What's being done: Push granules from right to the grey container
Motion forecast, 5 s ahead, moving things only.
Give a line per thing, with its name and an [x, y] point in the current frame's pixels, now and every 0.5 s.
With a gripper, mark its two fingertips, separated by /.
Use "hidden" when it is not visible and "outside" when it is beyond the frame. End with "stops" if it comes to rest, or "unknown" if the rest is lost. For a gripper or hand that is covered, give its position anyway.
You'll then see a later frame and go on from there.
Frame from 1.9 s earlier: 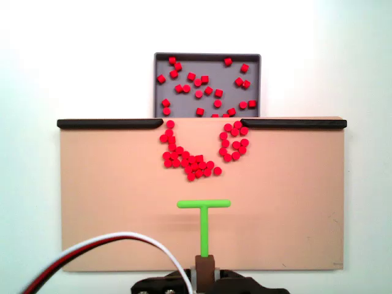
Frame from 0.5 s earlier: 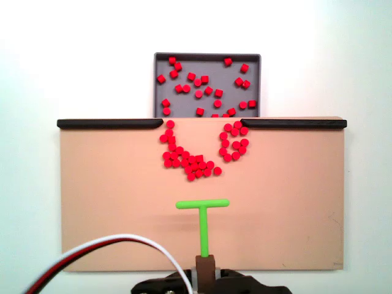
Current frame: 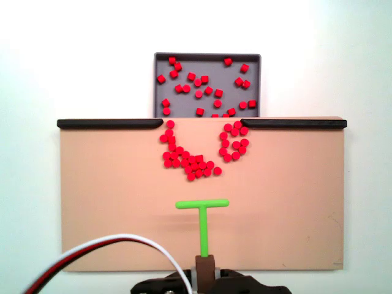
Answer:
green T-shaped pusher with brown handle: [205, 244] [203, 244] [214, 245] [233, 246] [263, 249] [288, 245] [293, 212] [296, 186] [298, 174] [292, 168] [286, 162]
black robot gripper: [191, 271]/[221, 271] [190, 271]/[219, 271] [203, 272]/[233, 270] [227, 275]/[255, 267] [267, 278]/[290, 261] [302, 273]/[319, 248] [313, 235]/[324, 207] [315, 207]/[325, 180] [317, 194]/[326, 167] [311, 187]/[320, 161] [305, 181]/[314, 154]

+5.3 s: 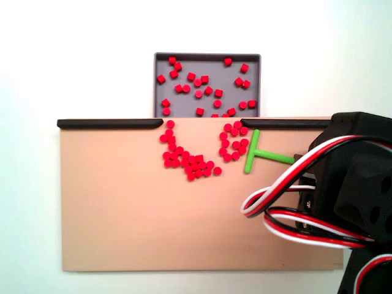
green T-shaped pusher with brown handle: [282, 159] [279, 157] [275, 156] [272, 154] [269, 153] [264, 151] [260, 149] [259, 147] [259, 146] [256, 145] [251, 144]
cluster of red granules: [234, 141] [233, 141] [231, 141] [230, 142] [228, 141] [223, 139] [219, 138] [217, 137] [217, 137] [214, 136] [210, 136]
black robot gripper: [301, 177]/[310, 151] [298, 176]/[306, 149] [294, 174]/[302, 148] [290, 173]/[298, 146] [287, 172]/[296, 145] [282, 170]/[291, 144] [277, 169]/[287, 143] [276, 169]/[286, 142] [274, 168]/[286, 142] [271, 168]/[283, 141] [264, 167]/[277, 141]

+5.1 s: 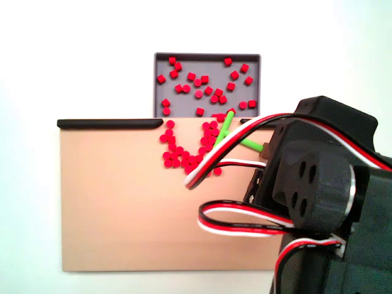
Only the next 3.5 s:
green T-shaped pusher with brown handle: [250, 144] [243, 162] [237, 179] [227, 195] [215, 209] [203, 223] [198, 230] [198, 231]
black robot gripper: [263, 167]/[276, 141] [250, 190]/[270, 169] [238, 212]/[264, 198] [223, 229]/[252, 219] [206, 241]/[236, 236] [189, 254]/[219, 253] [182, 259]/[213, 261] [181, 260]/[213, 262]

